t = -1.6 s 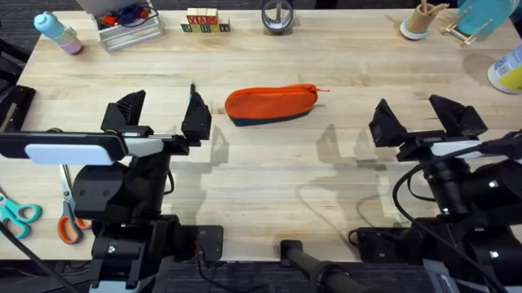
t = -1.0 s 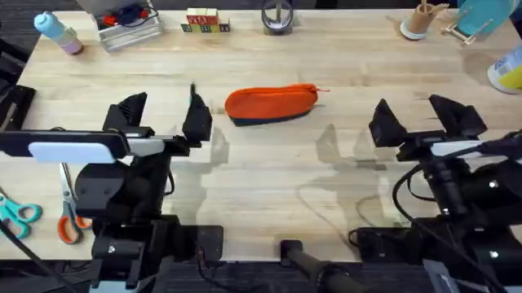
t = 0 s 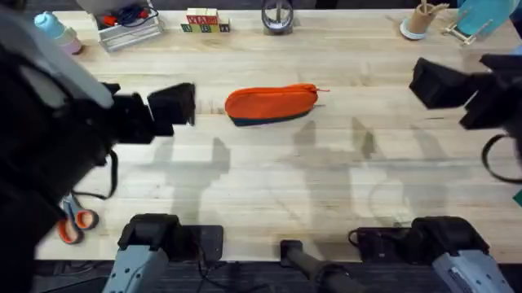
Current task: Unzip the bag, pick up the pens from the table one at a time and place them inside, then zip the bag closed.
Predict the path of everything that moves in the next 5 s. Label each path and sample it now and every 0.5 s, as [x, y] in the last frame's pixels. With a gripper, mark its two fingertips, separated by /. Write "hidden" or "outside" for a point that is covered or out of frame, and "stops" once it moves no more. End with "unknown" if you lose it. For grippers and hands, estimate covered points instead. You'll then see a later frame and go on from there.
robot's left gripper: [119, 85]/[175, 85] [120, 67]/[175, 67] [118, 67]/[174, 67] [148, 50]/[198, 66] [173, 48]/[203, 74] [189, 56]/[209, 80] [208, 69]/[217, 98] [215, 77]/[222, 106] [227, 82]/[232, 112] [228, 82]/[232, 112] [230, 96]/[230, 97]
robot's right gripper: [425, 59]/[483, 57] [413, 56]/[467, 55] [404, 61]/[455, 60] stops

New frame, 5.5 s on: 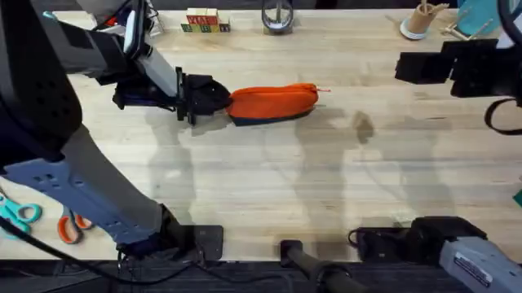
robot's right gripper: [404, 63]/[454, 62] [404, 63]/[454, 62] [405, 58]/[456, 58] [405, 59]/[456, 58] [393, 66]/[443, 52] [388, 60]/[435, 42] [365, 55]/[400, 37] [353, 52]/[383, 34] [349, 62]/[375, 41] [350, 83]/[362, 45] [353, 79]/[361, 41]

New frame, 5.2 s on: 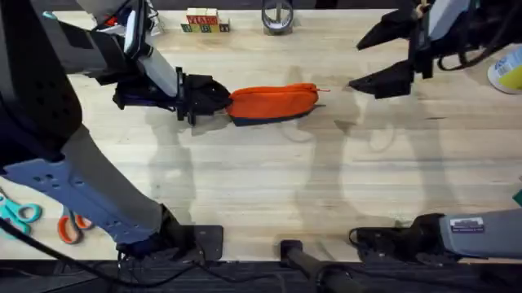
robot's right gripper: [351, 80]/[358, 46] [340, 85]/[343, 56] [331, 90]/[330, 57] [326, 93]/[325, 61] [321, 98]/[319, 68] [321, 98]/[318, 68] [317, 97]/[314, 65] [316, 99]/[313, 68] [314, 103]/[311, 74] [313, 96]/[311, 80] [312, 88]/[312, 88]

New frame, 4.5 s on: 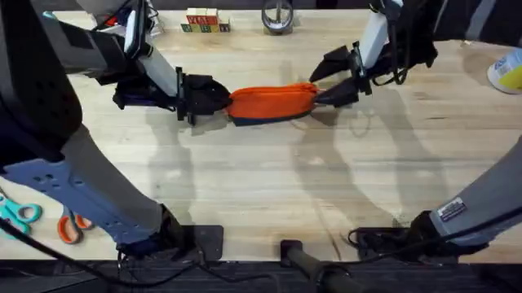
orange zippered pencil bag: [272, 104] [271, 104] [271, 104] [271, 104] [271, 104] [271, 105] [272, 112] [272, 117] stops
robot's right gripper: [313, 96]/[311, 80] [312, 88]/[312, 88] [312, 85]/[312, 85] [312, 74]/[312, 74] [299, 77]/[299, 77] [276, 82]/[276, 82] [258, 91]/[258, 91] [243, 96]/[243, 96] [238, 88]/[238, 88] [233, 94]/[233, 94] [237, 113]/[228, 78]

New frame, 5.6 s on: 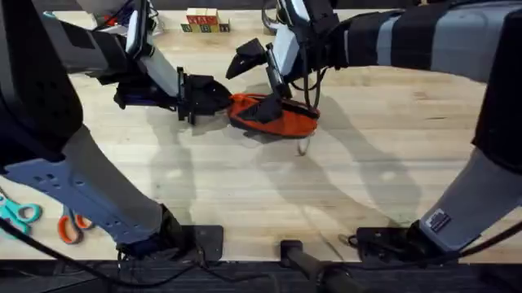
robot's left gripper: [233, 98]/[233, 98] [233, 98]/[233, 98] [232, 94]/[233, 101] [231, 83]/[235, 113] [222, 77]/[225, 102] [210, 54]/[211, 81] [184, 50]/[198, 80] [166, 67]/[195, 79] [165, 71]/[196, 75] stops
robot's right gripper: [237, 113]/[228, 78] [243, 103]/[235, 64] [287, 85]/[287, 52] [314, 98]/[319, 60] [329, 116]/[334, 76] [334, 125]/[341, 88] [335, 126]/[343, 90] [341, 112]/[342, 106] [333, 106]/[333, 106] [312, 113]/[312, 113] [299, 108]/[299, 108]

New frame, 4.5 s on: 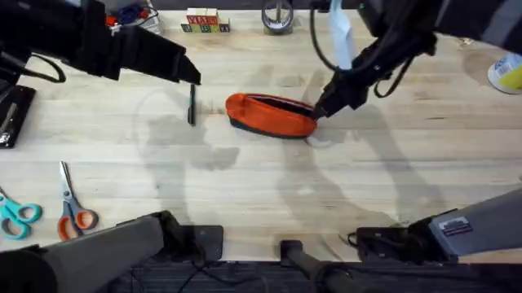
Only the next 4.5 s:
robot's left gripper: [165, 71]/[196, 75] [165, 71]/[196, 75] [165, 71]/[196, 75] [165, 71]/[196, 75] [165, 71]/[196, 75] [165, 71]/[196, 75] [164, 67]/[196, 72] [162, 55]/[194, 62] [140, 40]/[180, 40] [144, 63]/[189, 58]
robot's right gripper: [312, 113]/[312, 113] [299, 108]/[299, 108] [291, 123]/[300, 98] [291, 123]/[300, 98] [291, 121]/[300, 96] [294, 99]/[307, 68] [320, 95]/[338, 54] [334, 103]/[352, 58] stops

